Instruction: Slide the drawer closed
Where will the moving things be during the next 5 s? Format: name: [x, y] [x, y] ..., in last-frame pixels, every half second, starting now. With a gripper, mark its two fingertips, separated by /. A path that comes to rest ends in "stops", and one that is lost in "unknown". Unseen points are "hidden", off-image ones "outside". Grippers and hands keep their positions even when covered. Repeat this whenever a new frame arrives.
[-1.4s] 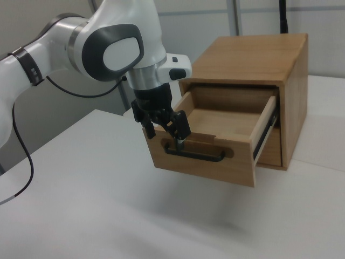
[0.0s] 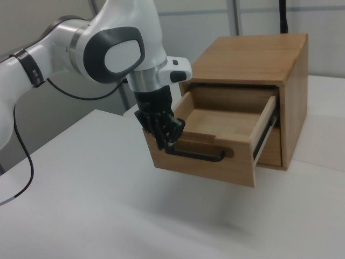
wooden drawer with black handle: [214, 135] [215, 133] [217, 131] [220, 126] [225, 117] [229, 111] [232, 105] [233, 104] stops
gripper: [172, 151]/[163, 147] [173, 158]/[172, 158] [182, 163]/[182, 163] [199, 154]/[198, 153] [213, 137]/[213, 137] [218, 133]/[218, 133] [218, 116]/[218, 116] [217, 109]/[217, 109] [216, 124]/[215, 124] [186, 138]/[185, 137] [180, 140]/[175, 138]

